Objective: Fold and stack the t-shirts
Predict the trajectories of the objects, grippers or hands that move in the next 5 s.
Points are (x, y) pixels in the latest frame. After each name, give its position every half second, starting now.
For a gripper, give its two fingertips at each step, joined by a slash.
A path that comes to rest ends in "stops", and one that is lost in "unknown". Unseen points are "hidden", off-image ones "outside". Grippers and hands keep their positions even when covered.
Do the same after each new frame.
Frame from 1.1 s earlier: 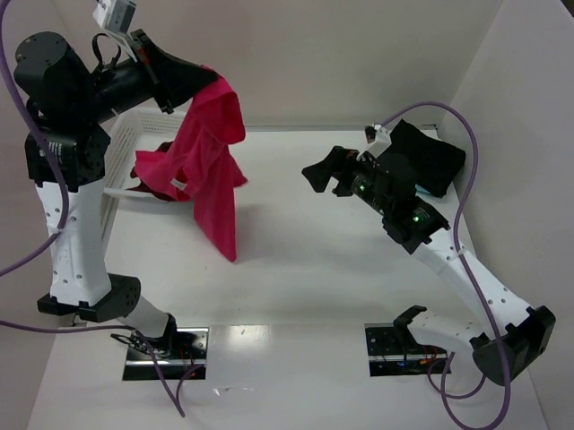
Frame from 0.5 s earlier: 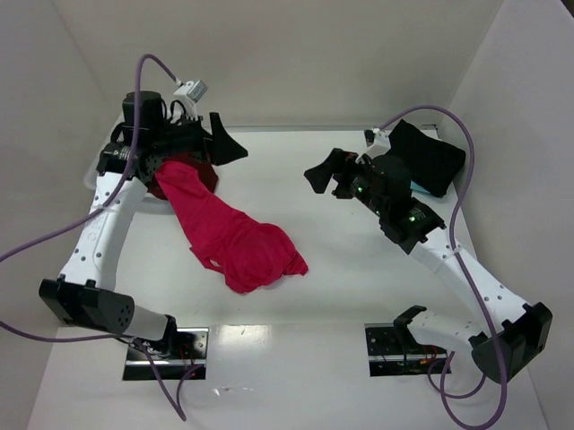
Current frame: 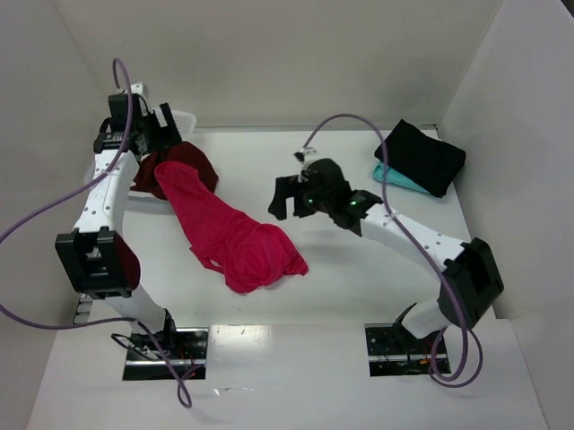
bright pink-red t-shirt: (230, 231) (230, 231) (273, 220) (320, 208) (332, 202) (326, 204) (316, 209) (309, 212) (309, 212) (309, 212) (281, 195)
dark maroon t-shirt: (174, 170) (172, 170) (162, 164) (151, 156) (129, 139) (130, 145) (148, 156) (146, 155) (146, 155) (146, 155) hidden
robot's left gripper: (150, 146)/(179, 137) (140, 167)/(164, 155) (150, 168)/(150, 168) (132, 159)/(132, 159) (41, 77)/(41, 77) (88, 95)/(88, 95) (112, 119)/(137, 106) (204, 100)/(233, 103) (255, 212)/(280, 219) (270, 221)/(294, 225) (278, 227)/(278, 227)
robot's right gripper: (269, 210)/(295, 204) (252, 251)/(276, 235) (269, 249)/(270, 249) (334, 216)/(334, 216) (356, 202)/(357, 202) (345, 206)/(346, 206) (318, 207)/(341, 209) (321, 184)/(351, 185) (340, 203)/(369, 210) (335, 204)/(363, 210) (333, 204)/(361, 210)

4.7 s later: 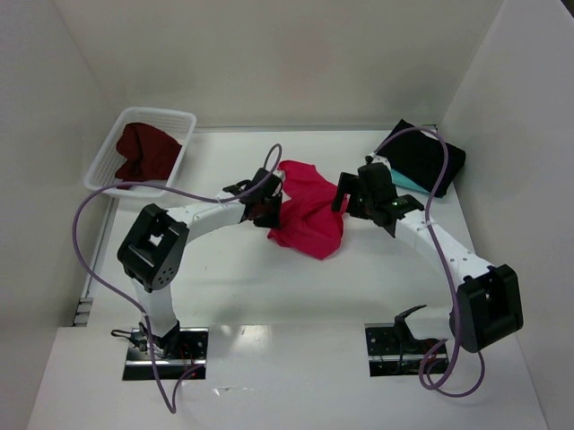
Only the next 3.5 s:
bright pink-red t-shirt: (308, 212) (254, 177) (241, 160) (266, 162) (265, 158) (271, 158) (281, 163) (276, 161)
robot's left gripper: (278, 226)/(278, 226) (258, 114)/(258, 114) (243, 81)/(243, 81) (261, 94)/(261, 94) (265, 92)/(265, 92) (266, 92)/(266, 92) (233, 116)/(233, 116) (226, 108)/(226, 108)
robot's right gripper: (333, 204)/(361, 210) (325, 201)/(351, 207) (313, 178)/(338, 182) (284, 176)/(310, 166) (280, 170)/(303, 163) (288, 161)/(288, 161) (322, 125)/(322, 125) (335, 127)/(335, 127)

